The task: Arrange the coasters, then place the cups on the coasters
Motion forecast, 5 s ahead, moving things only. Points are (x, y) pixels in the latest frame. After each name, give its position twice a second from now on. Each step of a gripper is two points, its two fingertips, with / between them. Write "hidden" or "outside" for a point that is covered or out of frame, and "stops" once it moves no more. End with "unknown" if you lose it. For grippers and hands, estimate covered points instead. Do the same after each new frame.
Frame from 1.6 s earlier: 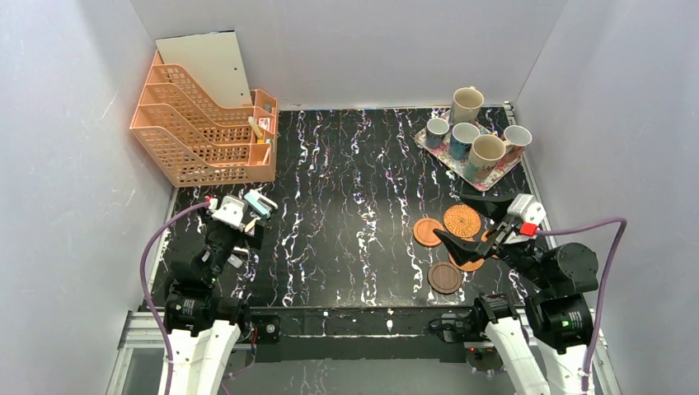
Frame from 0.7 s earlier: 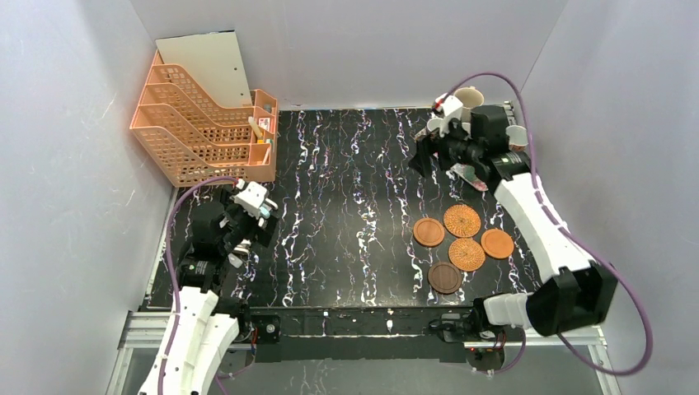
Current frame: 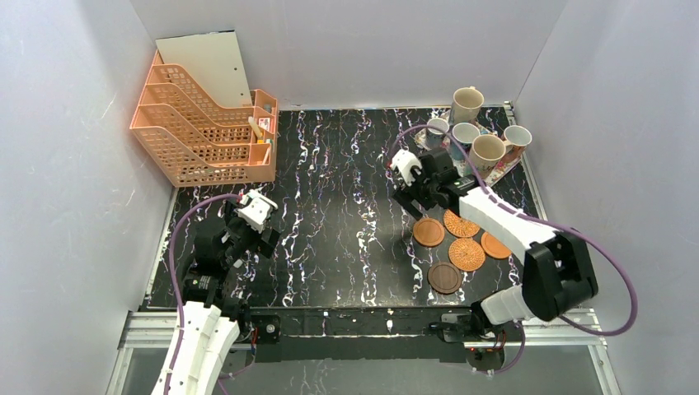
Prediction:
smooth orange coaster: (428, 231) (423, 231) (418, 230) (411, 229) (410, 229) (392, 215) (364, 206) (333, 208) stops
dark brown coaster: (444, 277) (444, 277) (444, 277) (444, 277) (444, 277) (444, 277) (444, 277) (444, 277) (442, 275) (434, 267) (427, 259)
left gripper: (269, 255)/(252, 244) (269, 256)/(252, 245) (271, 251)/(255, 239) (276, 236)/(261, 224) (277, 240)/(262, 228) (273, 247)/(257, 235) (270, 252)/(253, 241) stops
right gripper: (418, 218)/(396, 197) (415, 226)/(392, 208) (414, 225)/(391, 208) (417, 210)/(395, 195) (428, 253)/(405, 240) (405, 230)/(381, 217) (371, 216)/(345, 202) (370, 225)/(342, 212) (434, 239)/(403, 228) (432, 248)/(402, 239) (430, 257)/(401, 250)

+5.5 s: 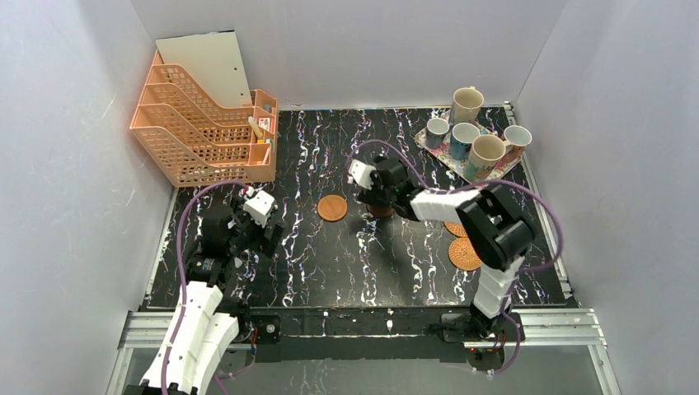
dark brown coaster: (380, 204) (379, 168) hidden hidden hidden hidden (364, 163) stops
smooth orange coaster: hidden (497, 243) (497, 243) (497, 243) (497, 243) (497, 243) hidden (497, 243) (497, 243) (497, 243) (486, 234)
right gripper: (384, 208)/(359, 197) (383, 174)/(362, 159) (386, 169)/(365, 154) (379, 171)/(357, 158) (373, 172)/(351, 159) (367, 173)/(345, 159) (365, 175)/(342, 159) (404, 191)/(381, 174) (464, 217)/(443, 197) (503, 235)/(484, 214) (486, 230)/(463, 209)

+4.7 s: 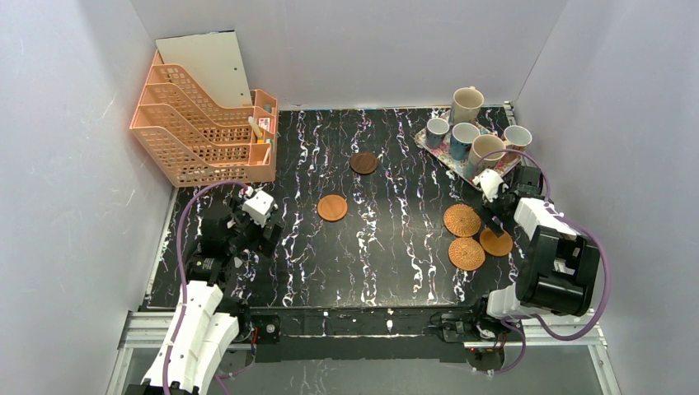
smooth orange coaster: (496, 241) (476, 227) (449, 218) (426, 237) (399, 235) (396, 215) (393, 202) (394, 202) (396, 203) (398, 206) (400, 207)
woven rattan coaster: (462, 220) (444, 211) (420, 199) (415, 196) hidden hidden (423, 191) (423, 191) hidden hidden (423, 191)
right gripper: (500, 235)/(481, 213) (473, 226)/(447, 205) (446, 218)/(420, 201) (425, 245)/(398, 233) (400, 238)/(374, 224) (401, 214)/(380, 195) (403, 200)/(386, 178) (411, 206)/(391, 185) (414, 210)/(393, 191) (417, 214)/(395, 197) (412, 206)/(392, 186)

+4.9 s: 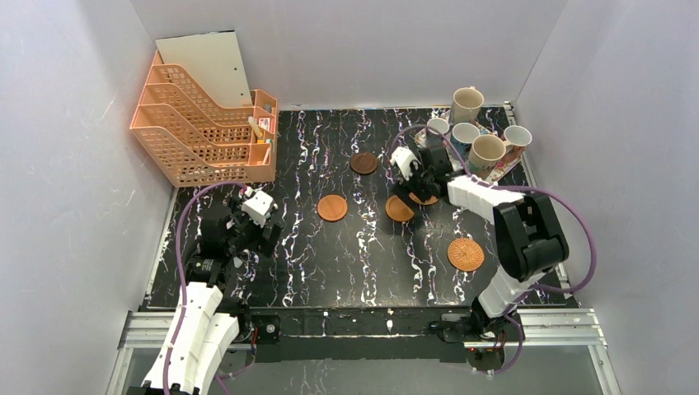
smooth orange coaster: (332, 207) (332, 207) (332, 207) (332, 207) (332, 207) (332, 207) (332, 207) (332, 207) (333, 206) (336, 198) (336, 192)
dark brown coaster: (364, 163) (364, 163) (363, 161) (361, 152) stops
right gripper: (416, 210)/(395, 190) (386, 183)/(366, 163) (367, 165)/(348, 144) (363, 154)/(344, 134) (362, 150)/(341, 129) (361, 164)/(340, 141) (358, 207)/(338, 183) (349, 212)/(329, 189) (341, 202)/(321, 179) (340, 197)/(319, 175) (338, 190)/(316, 169)

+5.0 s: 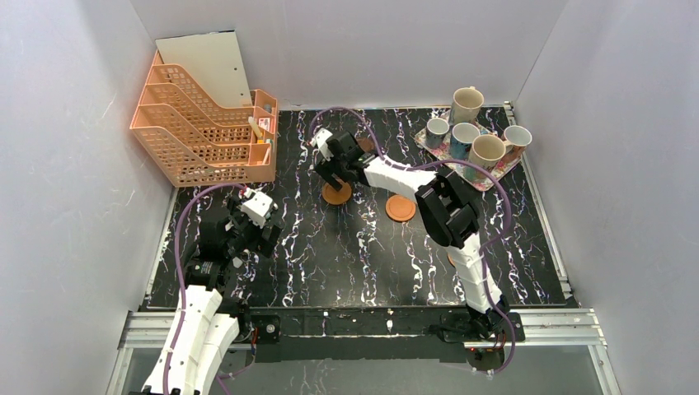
smooth orange coaster: (400, 207) (400, 207) (400, 207) (399, 206) (393, 197) stops
right gripper: (337, 190)/(316, 168) (379, 187)/(355, 166) (410, 215)/(386, 196) (403, 213)/(380, 193) (393, 202)/(372, 180) (394, 201)/(374, 179) (398, 200)/(377, 178) (415, 200)/(396, 178) (424, 201)/(406, 179) (433, 213)/(413, 193) (438, 220)/(416, 201)

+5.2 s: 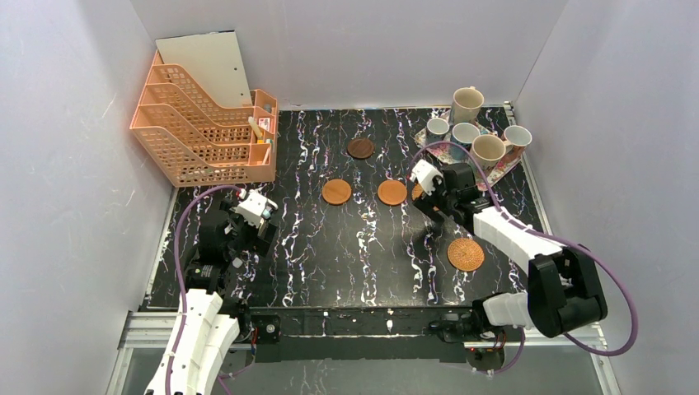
woven rattan coaster: (428, 196) (427, 194) (430, 207) (398, 239) (353, 257) (319, 248) (310, 239) stops
right gripper: (439, 223)/(416, 203) (432, 204)/(409, 185) (438, 218)/(411, 201) (411, 246)/(382, 237) (369, 259)/(341, 257) (335, 247)/(307, 241) (326, 240)/(296, 231) (327, 239)/(297, 229) (329, 240)/(299, 230) (327, 243)/(296, 232) (323, 242)/(294, 230)

